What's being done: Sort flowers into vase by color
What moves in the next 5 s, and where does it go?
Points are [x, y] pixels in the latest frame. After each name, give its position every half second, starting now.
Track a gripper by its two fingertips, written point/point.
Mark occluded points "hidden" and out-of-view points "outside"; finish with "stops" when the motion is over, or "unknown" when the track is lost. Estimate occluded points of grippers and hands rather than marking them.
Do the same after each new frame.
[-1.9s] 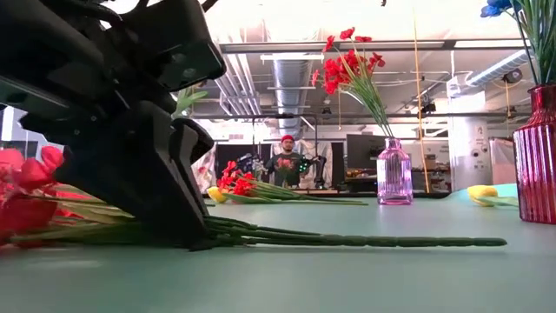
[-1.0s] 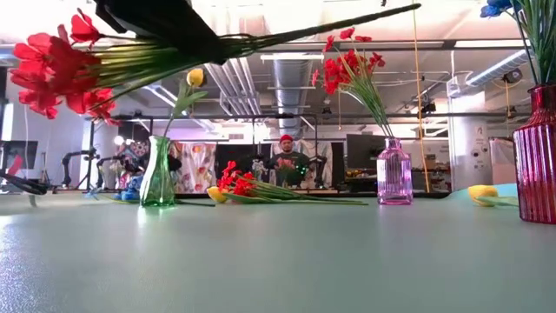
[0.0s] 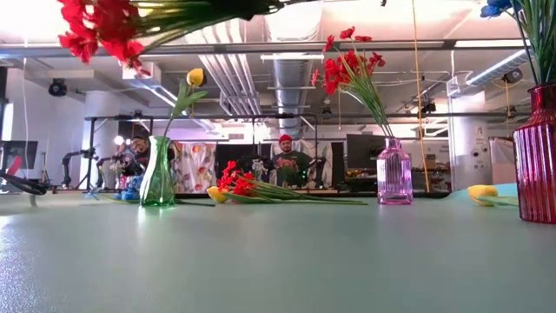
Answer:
red flower bunch: [152, 12] [136, 7] [121, 3] [104, 4] [85, 7] [91, 10] [109, 30] hidden hidden hidden hidden
robot's left gripper: [248, 19]/[248, 19] [228, 13]/[228, 13] [202, 18]/[202, 18] [202, 7]/[202, 7] outside outside outside outside outside outside outside
robot's right gripper: outside outside/[280, 2] outside/[274, 13] outside/[274, 12] outside/[274, 11] outside outside outside outside outside outside

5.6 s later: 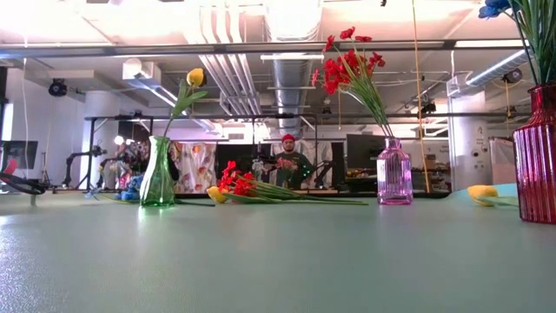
red flower bunch: hidden hidden [317, 3] [337, 9] [347, 4] [363, 8] [384, 17] [392, 14] [396, 21] [396, 30] [395, 37]
robot's right gripper: outside outside outside outside outside outside outside [374, 10]/[375, 10] [386, 41]/[387, 41] [387, 51]/[387, 51] [385, 64]/[386, 64]

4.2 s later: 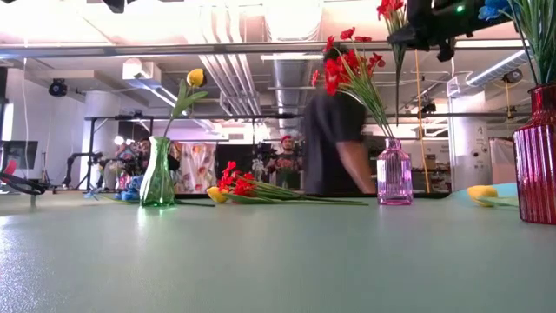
red flower bunch: [397, 26] [396, 33] [394, 40] [391, 48] [384, 55] [376, 64] [369, 75] [362, 85] [361, 88] stops
robot's left gripper: outside outside outside outside outside [173, 0]/outside [173, 0]/outside [174, 2]/outside [177, 5]/outside stops
robot's right gripper: [387, 49]/[388, 49] [388, 55]/[388, 55] [383, 67]/[384, 68] [382, 71]/[383, 71] [380, 75]/[383, 77] [384, 78]/[392, 83] [384, 76]/[393, 82] [383, 78]/[392, 84] [379, 83]/[391, 92] [366, 95]/[378, 103] [366, 101]/[371, 104]

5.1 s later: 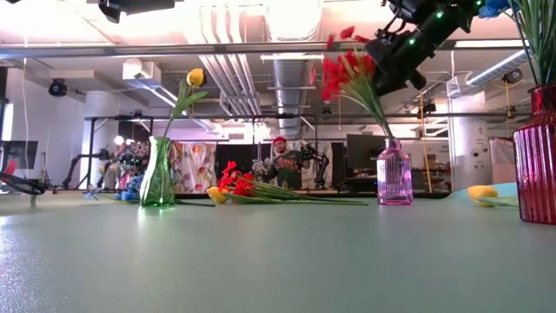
red flower bunch: [361, 90] [370, 87] [380, 84] [386, 83] [388, 83] [386, 88] stops
red flower bunch: [355, 84] [360, 84] [364, 83] stops
robot's left gripper: [177, 5]/outside [177, 7]/outside [177, 7]/outside [177, 7]/outside [177, 8]/outside [180, 13]/[186, 3] [200, 20]/[205, 10] [213, 23]/[215, 14] [216, 89]/[215, 88] [220, 146]/[213, 152] [248, 162]/[243, 171]
robot's right gripper: [367, 101]/[371, 103] [378, 90]/[379, 90] [384, 88]/[385, 88] [391, 94]/[392, 94] [392, 98]/[393, 99] [396, 102]/[405, 109] [409, 108]/[422, 118] [409, 108]/[422, 118] [409, 108]/[422, 118] [409, 109]/[422, 118] [431, 117]/[446, 125]

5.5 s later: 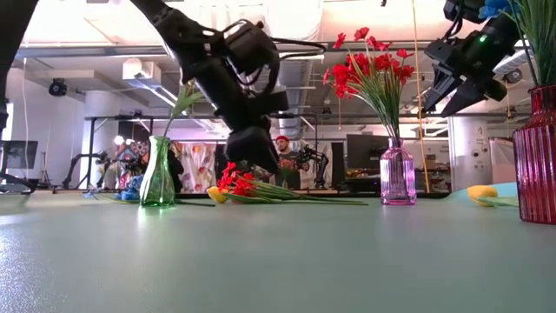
red flower bunch: [261, 188] [261, 188] [261, 188] [261, 188] [259, 188] [255, 190] [247, 190] stops
yellow tulip: [259, 199] [259, 199] [259, 199] [259, 199] [257, 200] [250, 201] stops
robot's left gripper: [278, 164]/[277, 174] [286, 180]/[286, 190] [285, 196]/[286, 205] [284, 200]/[284, 205] [277, 206]/[276, 207] [265, 209]/[265, 209] [255, 210]/[255, 210] [260, 191]/[260, 191] [263, 159]/[263, 159] [265, 98]/[265, 98] [239, 51]/[239, 51]
robot's right gripper: [428, 110]/[442, 119] [426, 109]/[440, 118] [423, 106]/[437, 116] [423, 107]/[437, 116] [423, 107]/[437, 116] [422, 103]/[436, 113] [418, 92]/[431, 102] [417, 78]/[430, 88] [414, 64]/[426, 77] [412, 45]/[422, 60] [401, 10]/[408, 29]

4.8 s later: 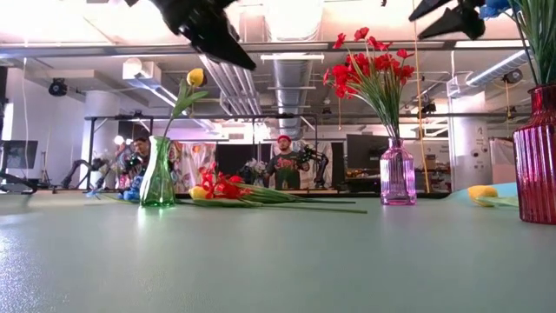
robot's left gripper: [252, 71]/[252, 71] [213, 10]/[213, 10] outside [178, 5]/[178, 5] [177, 12]/[177, 12] [176, 15]/[176, 15] [177, 14]/[177, 14] [177, 14]/[177, 14] [177, 14]/[177, 14] [180, 20]/[180, 20] [181, 20]/[181, 20]
robot's right gripper: [408, 27]/[416, 44] outside/[390, 11] outside outside outside outside outside outside outside/[331, 3] outside/[320, 17] [309, 46]/[311, 61]

